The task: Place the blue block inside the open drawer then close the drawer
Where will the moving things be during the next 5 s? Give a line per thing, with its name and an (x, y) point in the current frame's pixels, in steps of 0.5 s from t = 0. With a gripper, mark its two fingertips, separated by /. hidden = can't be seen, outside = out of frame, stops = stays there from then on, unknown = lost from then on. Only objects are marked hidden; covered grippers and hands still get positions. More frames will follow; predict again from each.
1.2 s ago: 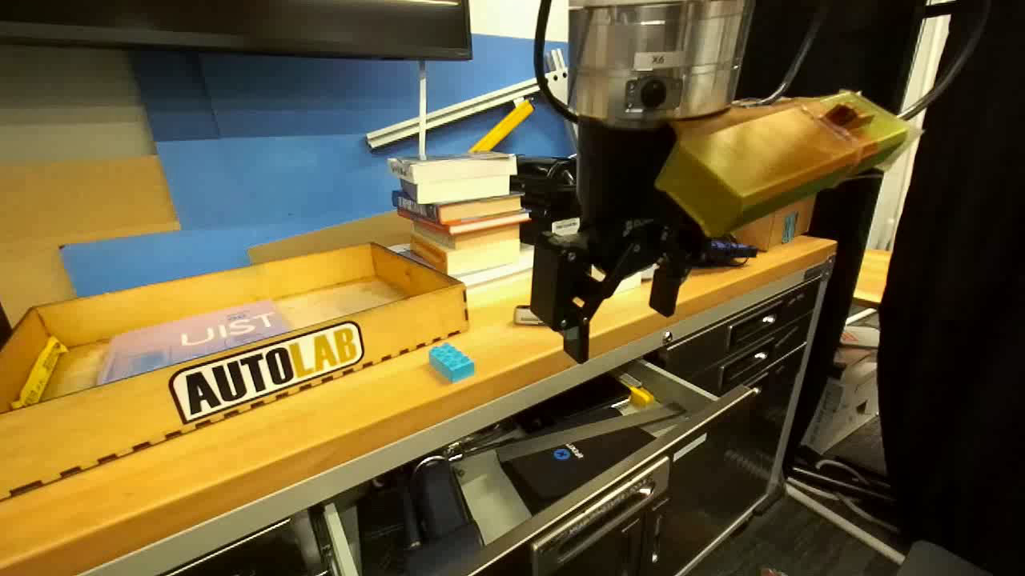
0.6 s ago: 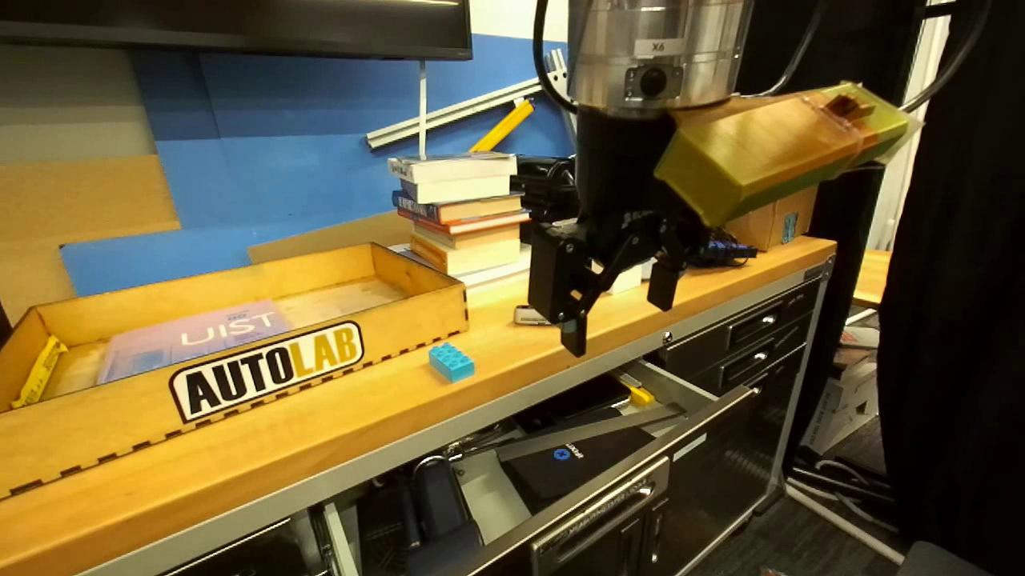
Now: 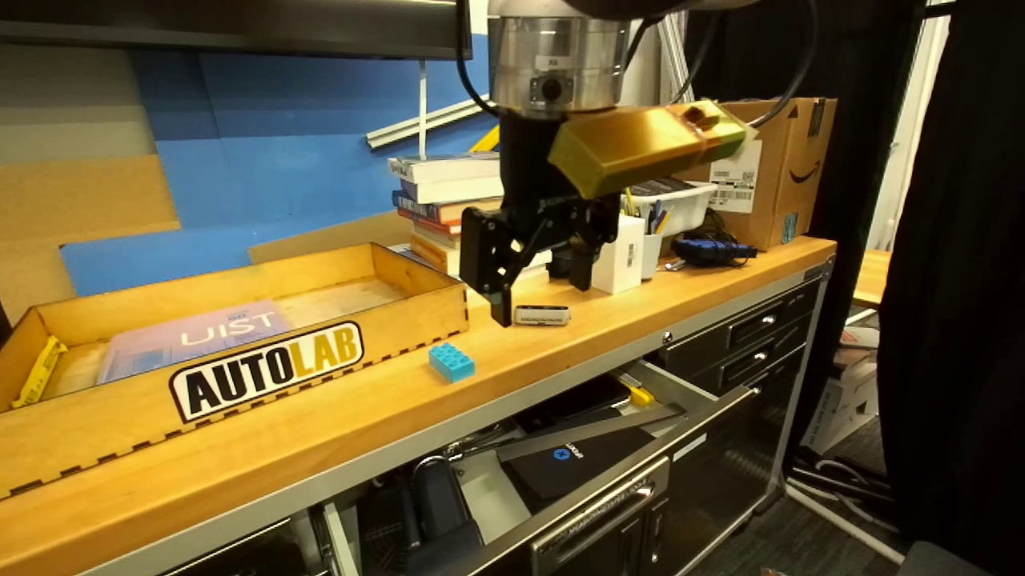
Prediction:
blue block: (452, 362) (452, 362) (452, 362) (453, 364) (459, 375) (511, 418) (570, 466) (561, 472) (561, 472) (561, 472) hidden
gripper: (576, 286)/(505, 319) (508, 304)/(448, 335) (481, 325)/(426, 354) (466, 357)/(425, 379) (463, 371)/(441, 382) (533, 431)/(507, 445) (578, 464)/(551, 473) (600, 465)/(537, 480) (635, 497)/(550, 517) (634, 537)/outside (610, 539)/outside

